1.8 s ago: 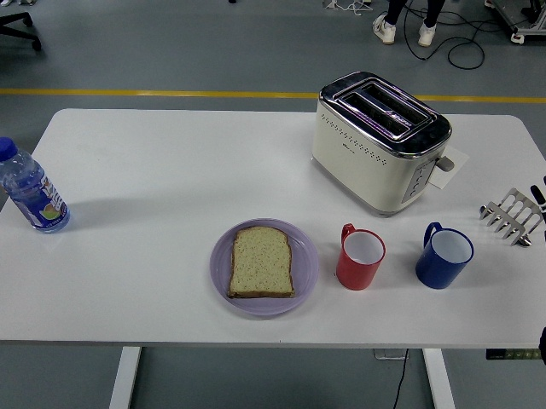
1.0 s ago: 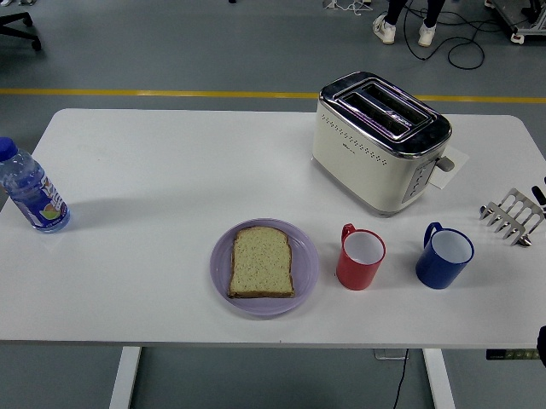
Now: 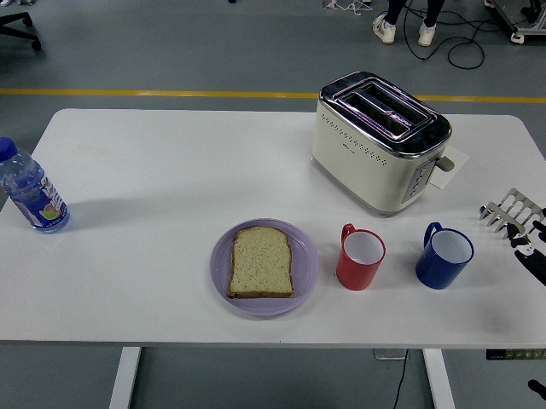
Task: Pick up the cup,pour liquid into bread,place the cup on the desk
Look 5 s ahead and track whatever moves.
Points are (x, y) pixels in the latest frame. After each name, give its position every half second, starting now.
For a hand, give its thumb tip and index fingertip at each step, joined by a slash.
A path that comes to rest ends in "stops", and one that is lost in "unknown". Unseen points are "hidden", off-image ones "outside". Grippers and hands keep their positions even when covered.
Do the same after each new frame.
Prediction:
blue mug: (444, 257) (444, 257) (444, 257) (444, 257) (444, 257) (444, 257) (445, 257) (448, 255) (450, 253) (456, 250) (464, 248)
five-fingered robot hand: (509, 225)/(543, 210) (455, 262)/(514, 225) (438, 262)/(495, 231) (434, 265)/(488, 233) (430, 266)/(483, 234) (425, 260)/(480, 231) (419, 256)/(472, 230) (421, 254)/(475, 229) (424, 251)/(479, 226) (430, 246)/(486, 222) (439, 246)/(490, 227)

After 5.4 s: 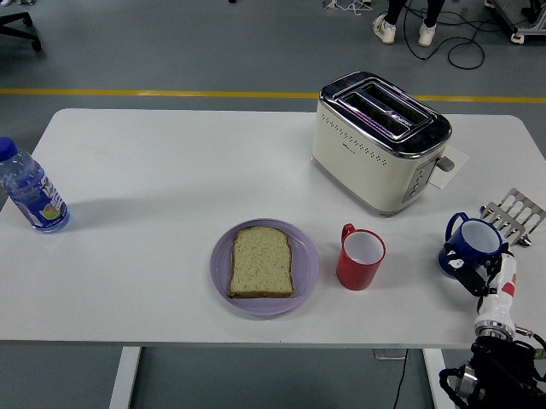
blue mug: (469, 247) (486, 241) (510, 201) (494, 169) (451, 159) (417, 153) (386, 154) (355, 173) (314, 189) (297, 183) (298, 182)
five-fingered robot hand: (446, 245)/(492, 232) (462, 238)/(511, 227) (485, 201)/(536, 187) (467, 173)/(518, 150) (427, 172)/(471, 131) (398, 176)/(423, 123) (374, 179)/(379, 122) (351, 199)/(339, 144) (320, 212)/(292, 163) (308, 209)/(269, 164) (312, 208)/(269, 167)

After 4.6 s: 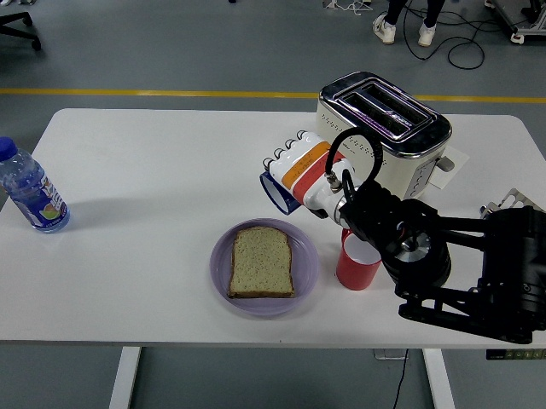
blue mug: (294, 181) (299, 182) (304, 183) (358, 131) (462, 88) (534, 105) (521, 168) (489, 214) (470, 235) (460, 246) (458, 250)
five-fingered robot hand: (307, 207)/(265, 163) (313, 208)/(270, 168) (311, 207)/(280, 159) (341, 155)/(350, 97) (431, 99)/(480, 56) (515, 111)/(538, 80) (501, 173)/(544, 155) (466, 219)/(515, 199) (447, 241)/(493, 218) (437, 252)/(482, 229) (435, 255)/(480, 233)

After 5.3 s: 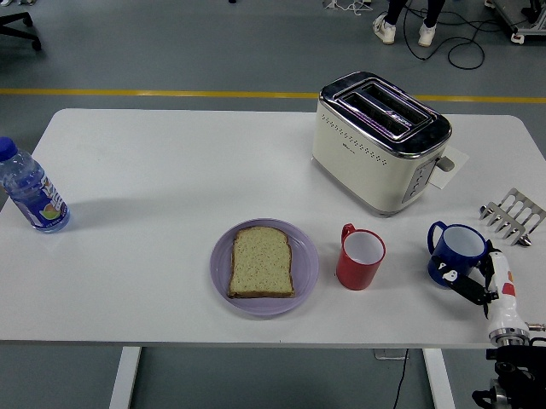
five-fingered robot hand: (433, 258)/(479, 236) (433, 260)/(479, 238) (431, 261)/(472, 225) (431, 253)/(475, 212) (451, 202)/(502, 159) (497, 164)/(520, 130) (529, 178)/(508, 146) (538, 186)/(519, 151) (538, 212)/(521, 178) (530, 231)/(512, 201) (529, 237)/(509, 208)

